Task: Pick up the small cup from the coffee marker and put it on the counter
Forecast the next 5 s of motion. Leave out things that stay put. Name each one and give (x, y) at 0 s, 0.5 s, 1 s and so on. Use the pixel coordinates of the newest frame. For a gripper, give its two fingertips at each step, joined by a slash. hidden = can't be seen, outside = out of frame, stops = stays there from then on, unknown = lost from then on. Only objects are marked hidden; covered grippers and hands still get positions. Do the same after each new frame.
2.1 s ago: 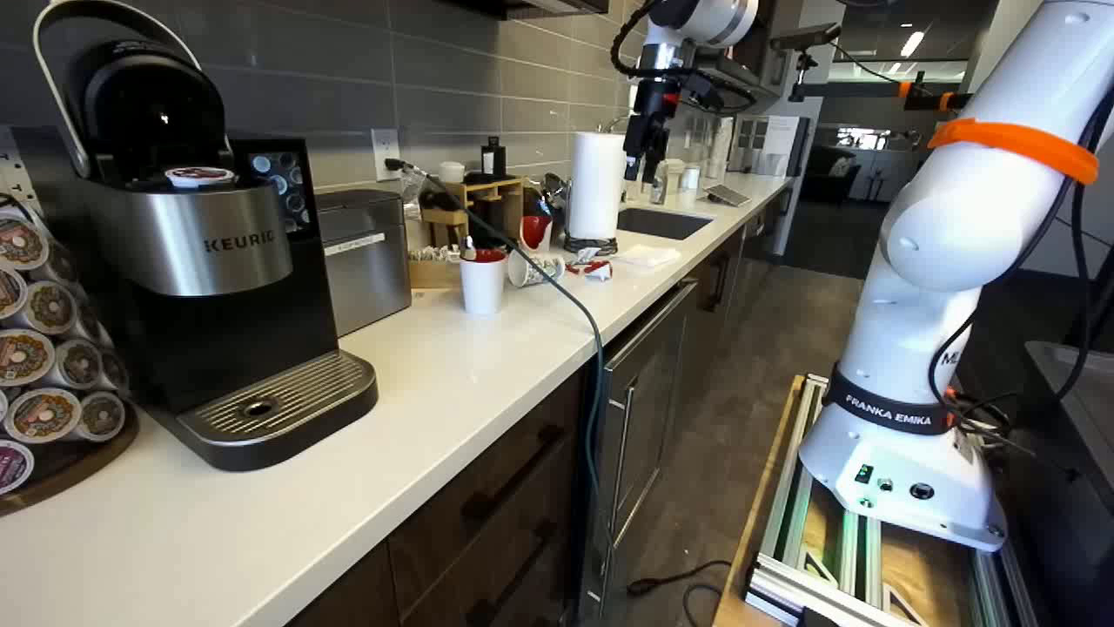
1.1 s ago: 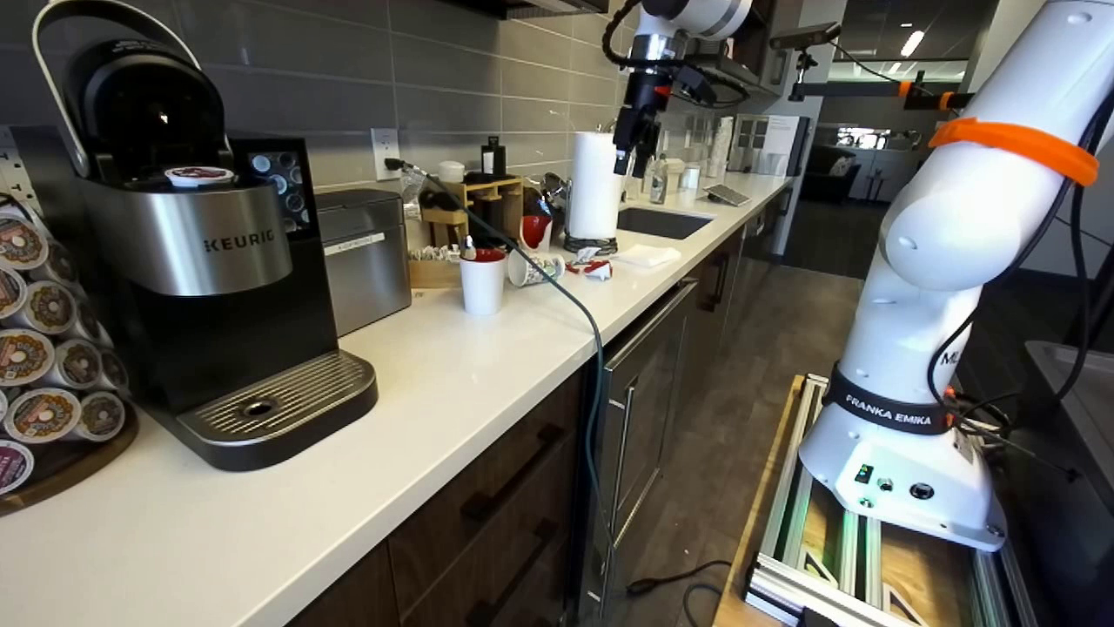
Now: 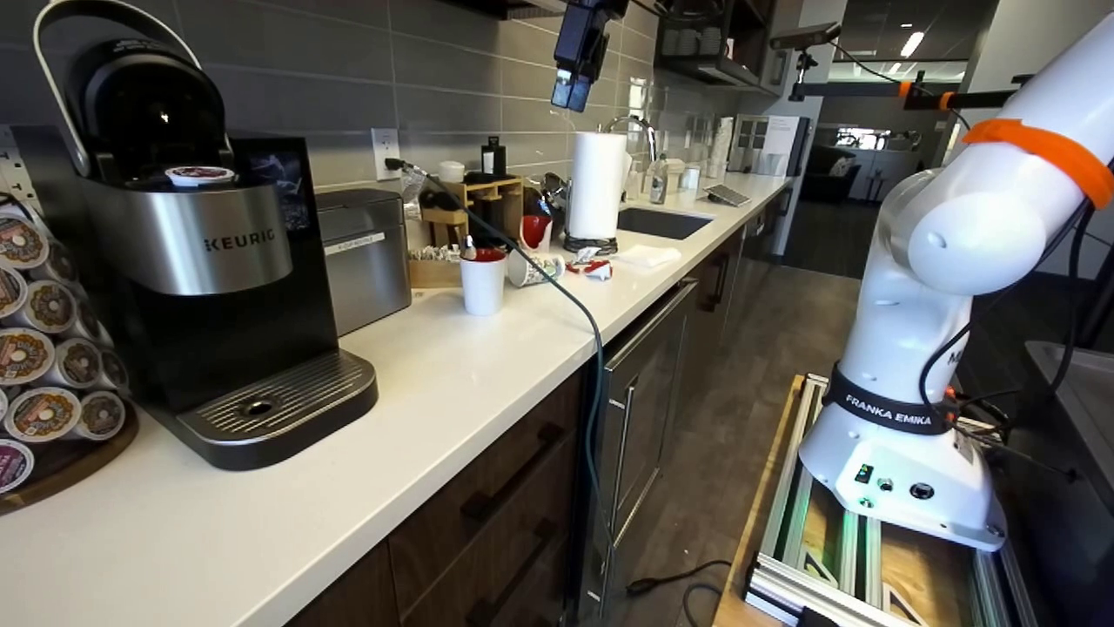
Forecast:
gripper: (575, 111)/(560, 108) (515, 84)/(469, 62) (441, 51)/(370, 27) (418, 51)/(340, 23) (345, 64)/(236, 43) (286, 87)/(163, 73) (252, 84)/(121, 62) (242, 137)/(120, 125) (248, 156)/(133, 155) (253, 158)/(151, 159) (231, 164)/(169, 166)

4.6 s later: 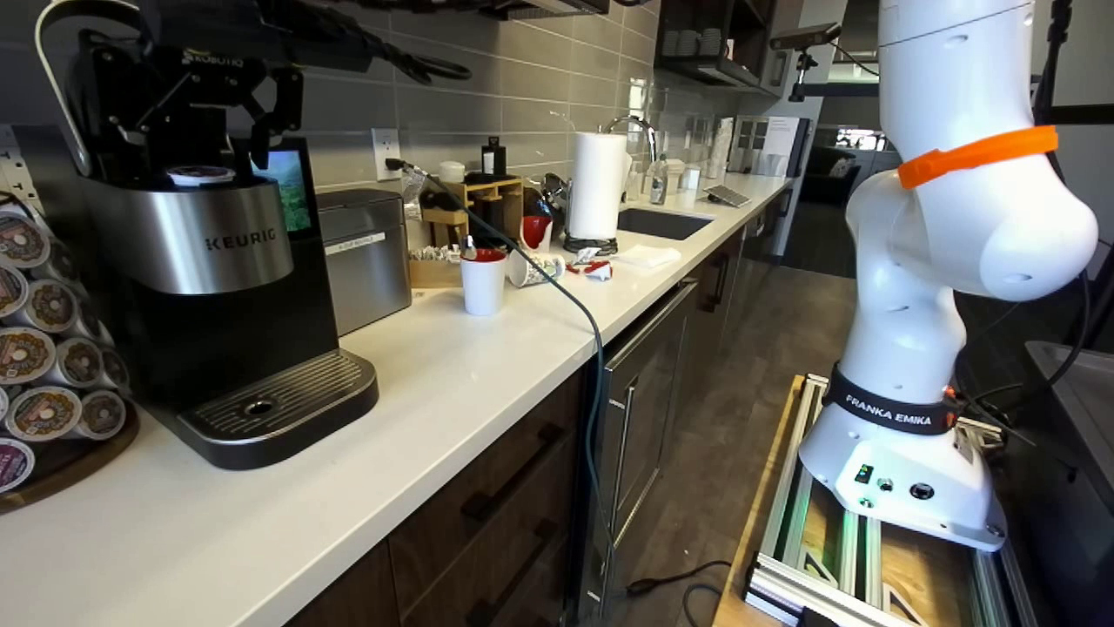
small white coffee pod: (204, 195) (209, 175) (214, 156) (228, 138) (352, 169) (438, 247) (467, 309) (495, 350) (505, 364) stops
gripper: (254, 158)/(154, 160) (231, 164)/(169, 166) (227, 147)/(163, 146) (256, 107)/(186, 99) (384, 142)/(331, 134) (463, 229)/(424, 227) (489, 304)/(454, 302) (520, 347)/(489, 345) (527, 342)/(475, 336) (504, 292)/(444, 279) (501, 218)/(436, 205)

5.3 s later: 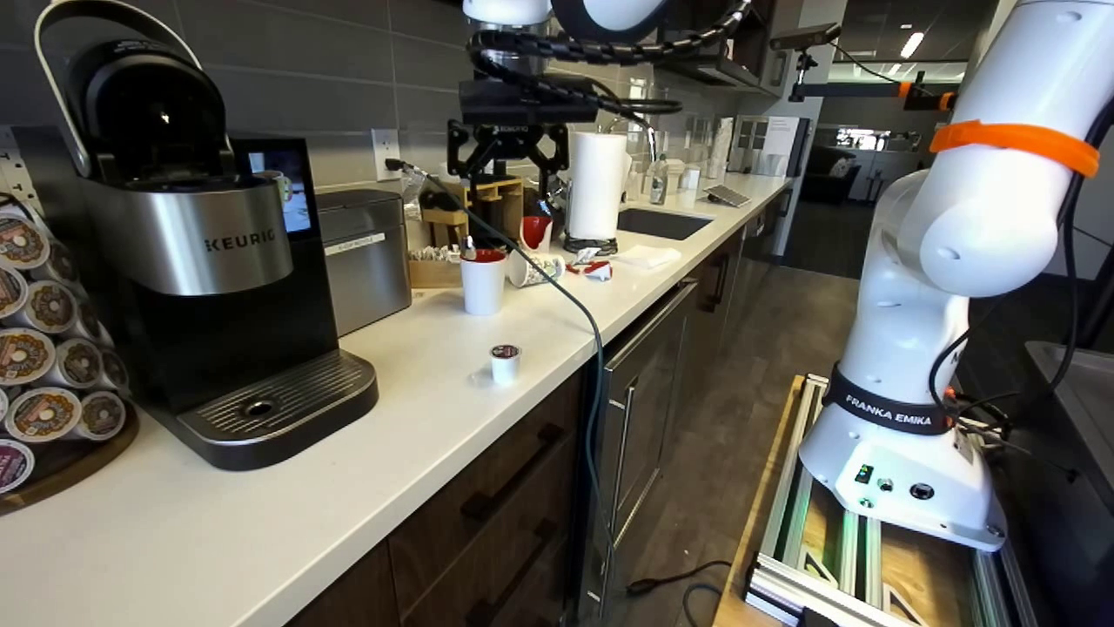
gripper: (538, 195)/(475, 199) (521, 174)/(459, 185) (511, 163)/(451, 173) (478, 170)/(426, 172) (468, 179)/(421, 181) (438, 136)/(390, 139) (405, 185)/(364, 198) (399, 195)/(359, 208) (408, 199)/(367, 209) stops

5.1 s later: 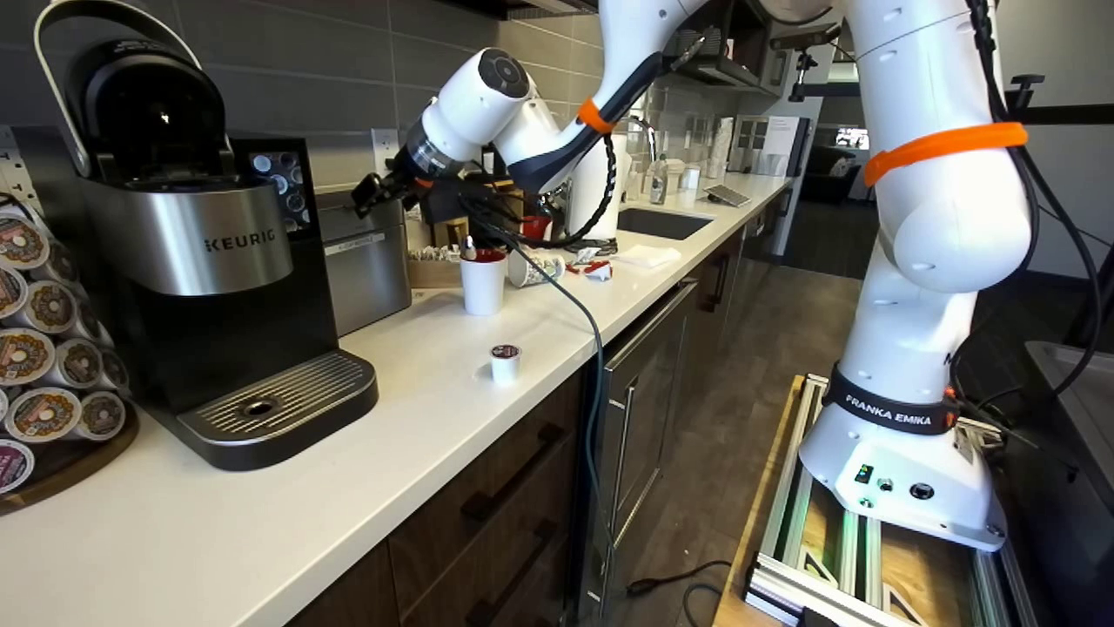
gripper: (401, 205)/(359, 213) (398, 204)/(355, 212) (395, 191)/(352, 197) (387, 157)/(341, 158) (375, 138)/(325, 137) (389, 182)/(350, 189) (421, 206)/(392, 217) (415, 191)/(377, 200) (415, 204)/(374, 213) (412, 205)/(371, 215) (403, 202)/(362, 210)

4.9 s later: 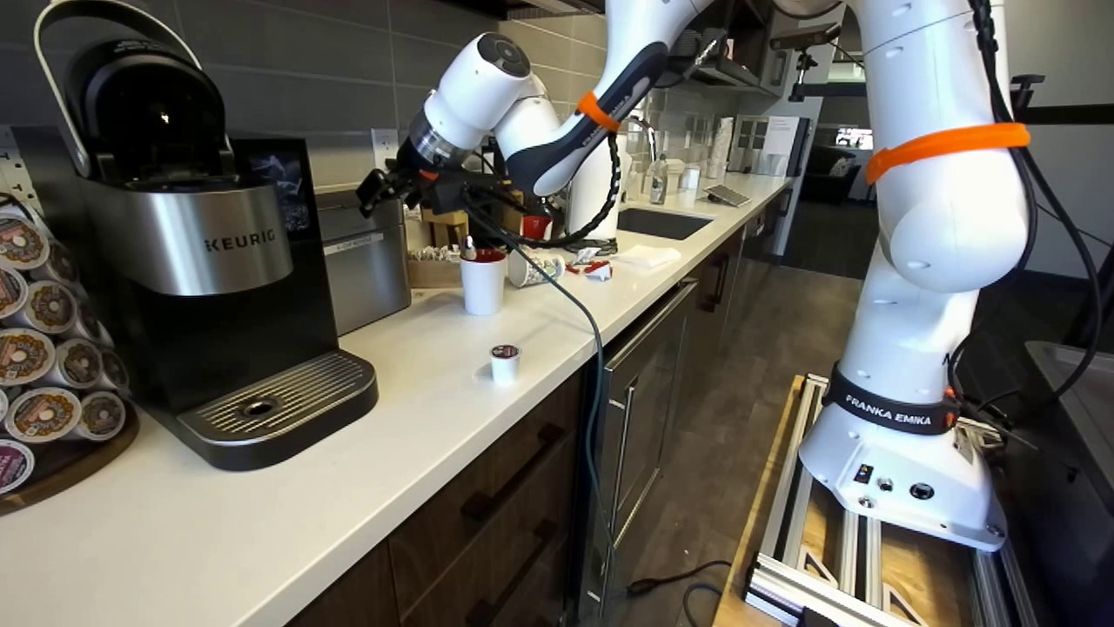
steel bin lid: (350, 199) (350, 199) (350, 199) (350, 199) (349, 198) (345, 194) (337, 178) (330, 171) (323, 165) stops
gripper: (405, 204)/(364, 213) (399, 199)/(358, 208) (398, 200)/(356, 211) (402, 213)/(361, 225) (399, 206)/(358, 217) (397, 188)/(355, 198) (387, 156)/(342, 162) (368, 143)/(321, 149) (350, 140)/(301, 147) (348, 146)/(299, 152) (352, 152)/(303, 157)

